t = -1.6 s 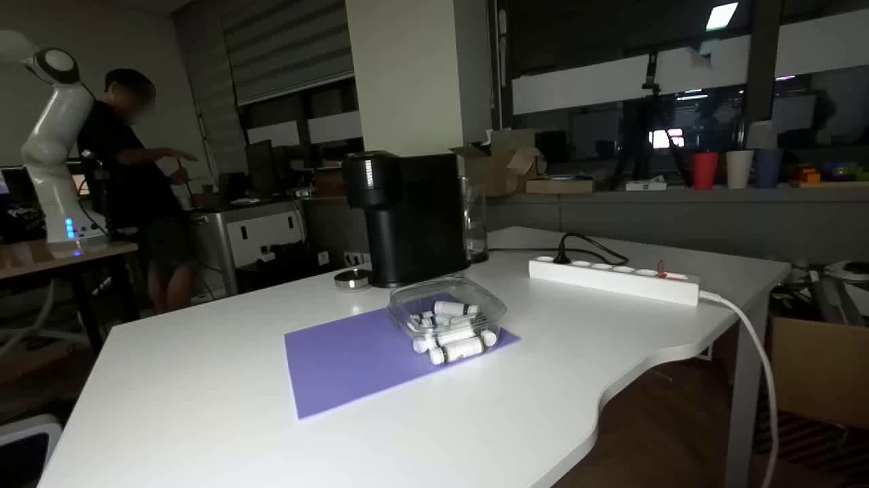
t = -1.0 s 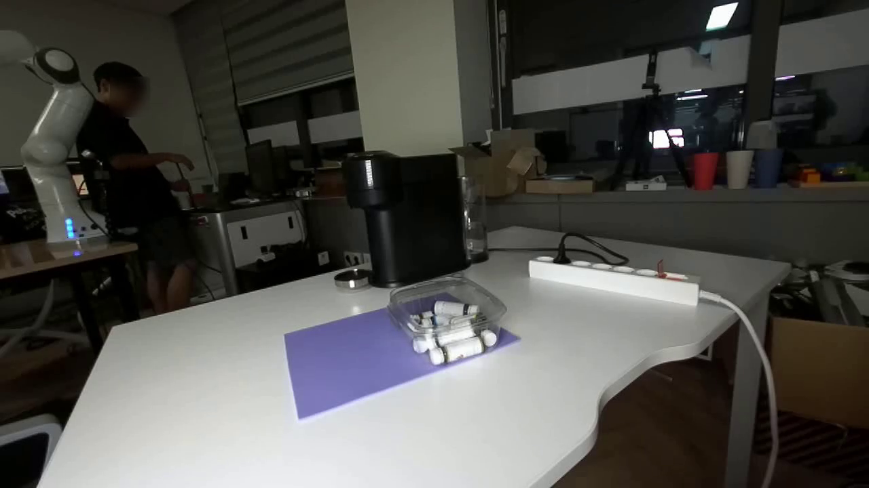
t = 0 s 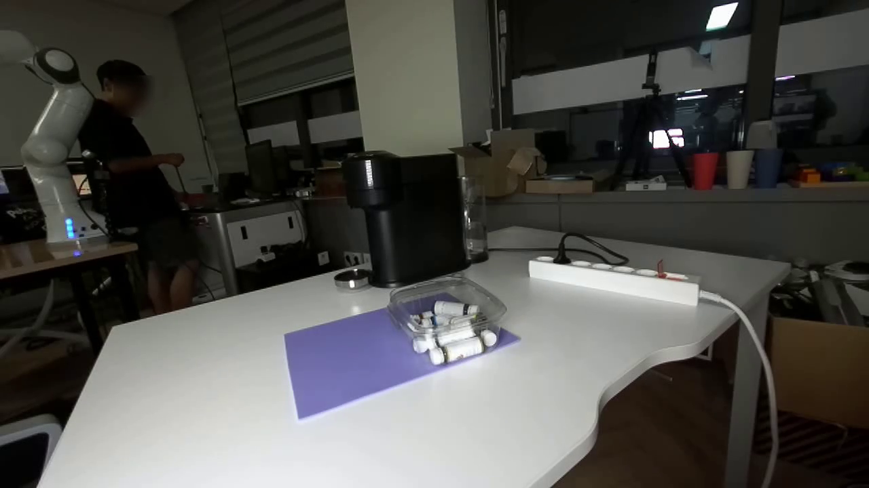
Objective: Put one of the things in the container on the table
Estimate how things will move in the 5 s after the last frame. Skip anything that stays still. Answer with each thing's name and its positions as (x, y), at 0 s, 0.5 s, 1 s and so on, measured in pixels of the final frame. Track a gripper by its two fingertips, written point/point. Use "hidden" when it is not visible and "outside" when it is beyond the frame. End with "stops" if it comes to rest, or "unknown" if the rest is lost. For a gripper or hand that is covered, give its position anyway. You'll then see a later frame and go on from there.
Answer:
gripper: outside (627, 2)/outside (558, 73)/(526, 56) (516, 172)/(490, 163) (509, 241)/(483, 239) (503, 267)/(474, 267) (490, 277)/(459, 275) (481, 278)/(448, 277) (479, 279)/(446, 278) (472, 276)/(441, 278) (461, 273)/(431, 273)

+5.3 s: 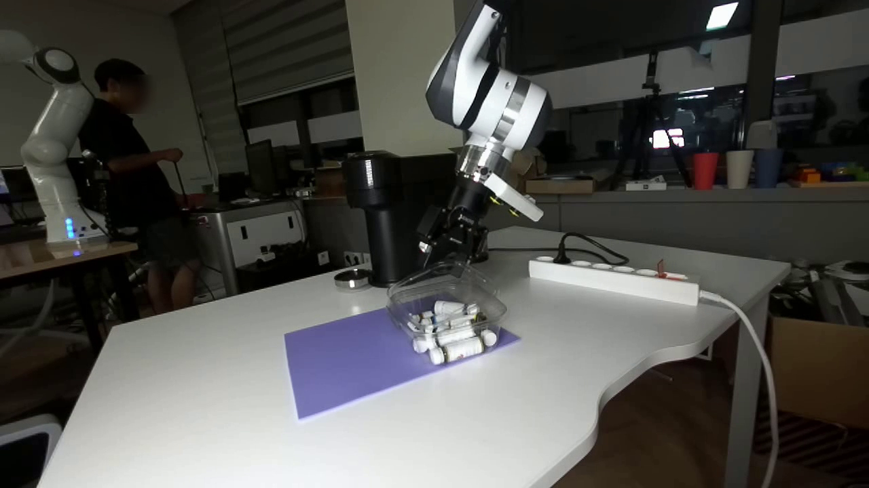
clear plastic lid: (443, 285) (423, 275) (330, 335) (334, 350) (337, 361) stops
gripper: (455, 276)/(425, 268) (429, 248)/(405, 214) (362, 247)/(342, 198) (412, 268)/(388, 246) (439, 276)/(418, 272) (450, 291)/(428, 295) (452, 299)/(430, 304) (442, 308)/(431, 311) (443, 308)/(430, 312) (454, 304)/(442, 311) (450, 308)/(444, 314)

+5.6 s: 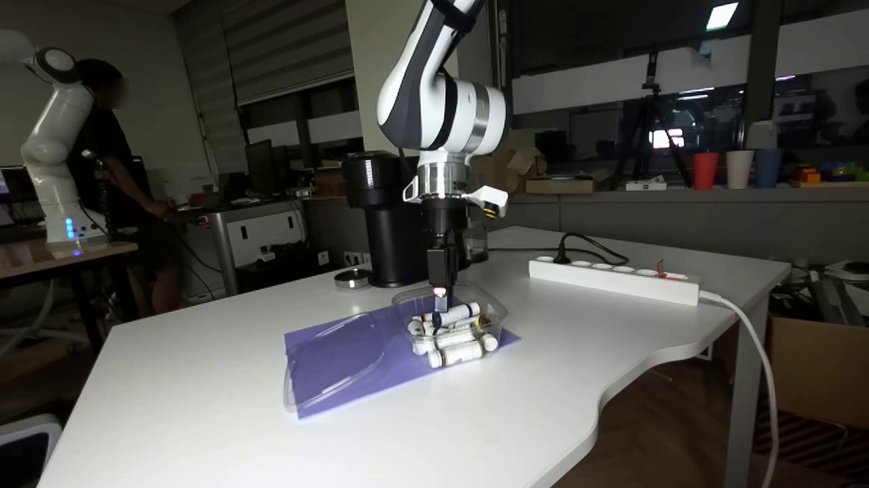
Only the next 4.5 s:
white glue stick with dark blue band: (458, 313) (459, 313) (456, 313) (449, 298) (449, 282) (449, 266) (442, 272) (435, 290) stops
gripper: (447, 308)/(443, 312) (450, 310)/(447, 318) (442, 316)/(440, 323) (432, 305)/(430, 308) (436, 232)/(430, 232) (444, 244)/(440, 247) (428, 275)/(427, 280) (419, 290)/(418, 297) (413, 262)/(409, 274) unknown

